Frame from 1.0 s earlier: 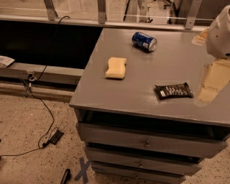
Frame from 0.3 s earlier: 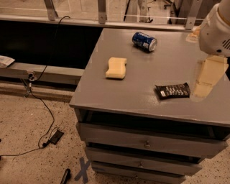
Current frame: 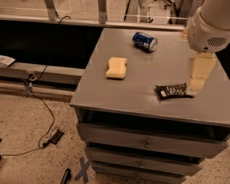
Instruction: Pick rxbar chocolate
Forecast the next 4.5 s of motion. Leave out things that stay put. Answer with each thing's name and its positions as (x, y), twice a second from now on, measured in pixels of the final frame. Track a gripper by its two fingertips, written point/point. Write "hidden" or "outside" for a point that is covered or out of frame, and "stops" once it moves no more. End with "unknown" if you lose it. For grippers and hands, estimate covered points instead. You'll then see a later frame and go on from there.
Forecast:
black rxbar chocolate bar: (174, 91) (174, 91) (174, 91) (174, 91) (174, 91) (174, 91) (174, 91) (174, 91) (176, 92) (180, 92)
robot gripper: (191, 93)/(181, 38) (195, 89)/(183, 41) (197, 92)/(184, 48) (197, 98)/(184, 55) (198, 105)/(184, 63) (192, 105)/(179, 69) (187, 106)/(174, 74) (182, 104)/(171, 80) (179, 97)/(173, 84) (184, 96)/(179, 83)

